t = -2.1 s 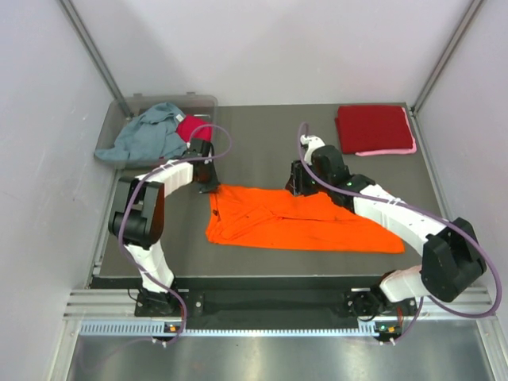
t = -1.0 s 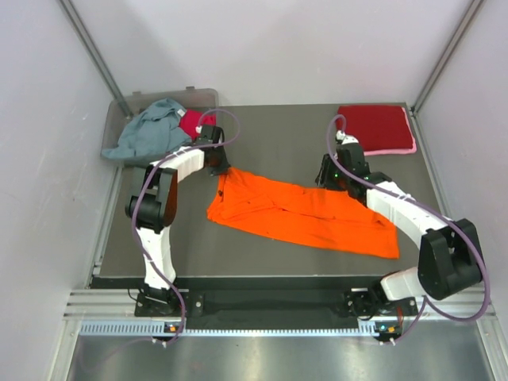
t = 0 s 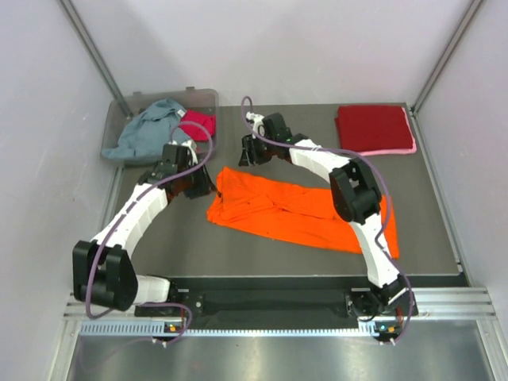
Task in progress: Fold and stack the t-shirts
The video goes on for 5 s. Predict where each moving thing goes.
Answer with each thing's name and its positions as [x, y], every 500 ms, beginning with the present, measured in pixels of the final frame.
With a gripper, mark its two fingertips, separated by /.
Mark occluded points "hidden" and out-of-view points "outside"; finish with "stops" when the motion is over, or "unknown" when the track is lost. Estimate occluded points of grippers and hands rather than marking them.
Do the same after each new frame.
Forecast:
orange t-shirt: [302, 213] [302, 213] [302, 213] [301, 213] [301, 212] [303, 205] [310, 197] [316, 189] [321, 186] stops
robot's left gripper: [210, 192]/[216, 189] [208, 227]/[215, 224] [208, 229]/[213, 227] [209, 228]/[209, 228] [204, 206]/[204, 206] [199, 202]/[199, 202] [199, 201]/[199, 201] [203, 203]/[203, 203] [209, 201]/[209, 201] [240, 214]/[243, 212] [297, 235]/[303, 231]
robot's right gripper: [240, 165]/[248, 162] [230, 168]/[237, 167] [227, 169]/[233, 168] [222, 172]/[226, 171] [227, 168]/[227, 168] [243, 152]/[243, 152] [268, 134]/[268, 134] [290, 120]/[290, 120] [303, 111]/[306, 114] [314, 110]/[322, 116] [363, 129]/[376, 135]

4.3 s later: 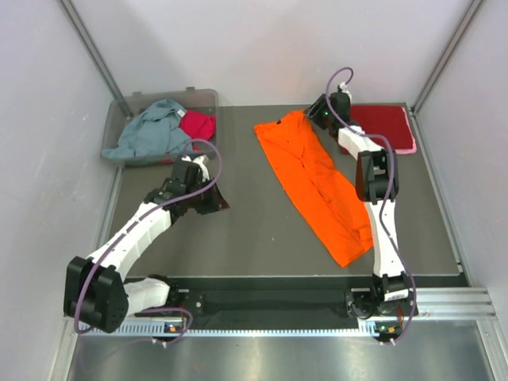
orange t-shirt: [321, 186] [321, 186] [321, 186] [321, 186] [320, 187] [319, 188] [318, 189] [314, 191] [308, 195] [303, 198] [302, 199]
robot's left gripper: [226, 207]/[229, 206] [275, 225]/[280, 222] [321, 253]/[328, 249] [328, 255]/[335, 251] [333, 259]/[338, 256] [336, 260]/[336, 260] [319, 264]/[319, 264] [311, 267]/[311, 267] [291, 268]/[291, 268] [278, 271]/[278, 271] [270, 273]/[275, 272]
robot's right gripper: [304, 112]/[311, 118] [355, 111]/[367, 118] [366, 146]/[381, 151] [367, 152]/[381, 157] [366, 154]/[381, 159] [363, 157]/[377, 163] [358, 161]/[372, 166] [350, 170]/[363, 175] [334, 180]/[347, 183] [310, 179]/[322, 182] [278, 155]/[286, 157]

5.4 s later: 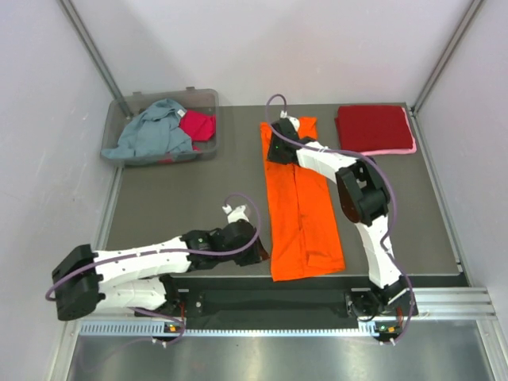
orange t-shirt: [302, 199] [302, 199] [300, 198] [298, 197] [294, 193] [293, 191] stops
robot's left gripper: [264, 258]/[269, 257] [244, 234]/[249, 232] [238, 234]/[243, 232] [235, 235]/[240, 233] [236, 232]/[241, 230] [246, 245]/[254, 243] [263, 258]/[268, 257] [255, 258]/[261, 257] [286, 242]/[293, 241] [292, 251]/[300, 250] [296, 256]/[296, 256]
robot's right gripper: [267, 158]/[272, 160] [259, 159]/[264, 159] [265, 162]/[267, 162] [263, 157]/[263, 157] [259, 150]/[260, 150] [273, 137]/[282, 138] [326, 205]/[335, 205] [327, 239]/[335, 239] [322, 246]/[329, 247] stops

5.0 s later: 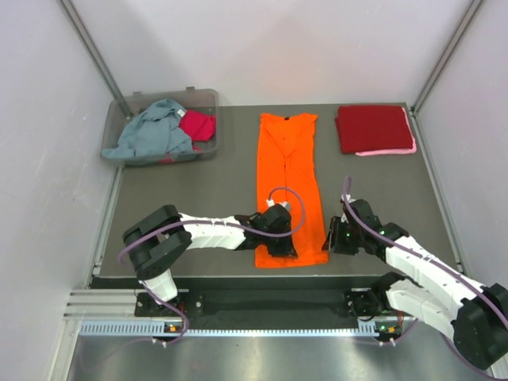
robot's left gripper: [297, 256]/[297, 256] [292, 258]/[292, 258] [289, 258]/[289, 258] [289, 259]/[289, 259] [286, 262]/[288, 262] [280, 237]/[285, 236] [234, 236]/[239, 233] [237, 243]/[242, 240] [237, 241]/[242, 239] [244, 254]/[249, 252] [259, 251]/[261, 250]
robot's right gripper: [323, 248]/[331, 249] [323, 249]/[331, 251] [321, 253]/[328, 254] [322, 256]/[322, 256] [322, 261]/[324, 262] [325, 252]/[329, 254] [287, 252]/[292, 253] [277, 260]/[283, 260] [279, 262]/[279, 262] [284, 261]/[284, 261] [286, 264]/[287, 264]

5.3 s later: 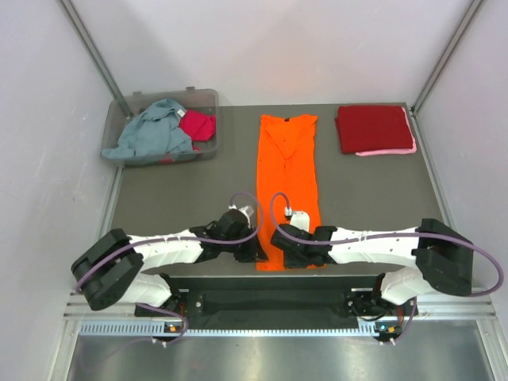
orange t-shirt: [289, 193] [289, 193] [289, 193] [289, 193] [289, 193] [289, 193] [289, 192] [288, 186] [288, 174] [287, 163] [287, 160]
robot's left gripper: [266, 259]/[268, 259] [266, 253]/[271, 252] [253, 259]/[261, 257] [254, 264]/[259, 263] [258, 264]/[258, 264] [256, 265]/[261, 264] [260, 267]/[260, 267] [262, 240]/[262, 240] [265, 183]/[265, 183] [264, 165]/[264, 165] [262, 164]/[262, 164]
robot's right gripper: [285, 262]/[288, 262] [301, 239]/[309, 241] [323, 259]/[334, 262] [320, 261]/[327, 263] [324, 264]/[325, 264] [324, 265]/[324, 265] [325, 264]/[325, 264] [320, 238]/[320, 238] [315, 180]/[315, 180] [315, 161]/[315, 161] [315, 157]/[315, 157]

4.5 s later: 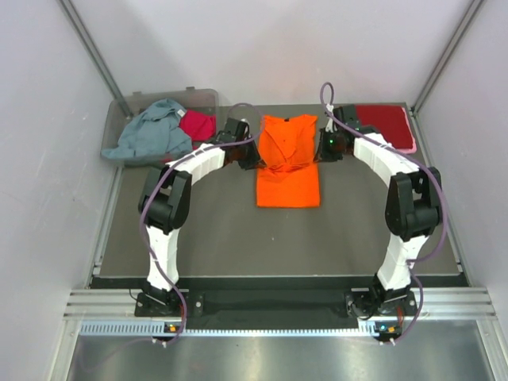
orange t-shirt: [287, 162] [287, 160] [287, 159] [287, 158] [287, 158] [287, 158] [288, 159] [288, 170] [285, 191] [280, 198] [280, 198]
robot's left gripper: [264, 165]/[264, 165] [262, 164]/[262, 164] [262, 157]/[262, 157] [260, 155]/[263, 154] [249, 171]/[256, 169] [257, 197]/[263, 195] [261, 197]/[261, 197] [259, 210]/[259, 210] [254, 236]/[254, 236] [240, 229]/[246, 228] [253, 208]/[255, 207]
robot's right gripper: [315, 161]/[315, 161] [315, 157]/[315, 157] [315, 152]/[315, 152] [312, 145]/[317, 146] [320, 173]/[330, 175] [317, 188]/[327, 190] [317, 197]/[322, 197] [323, 213]/[323, 213] [324, 241]/[324, 241] [324, 229]/[329, 230] [314, 202]/[317, 203]

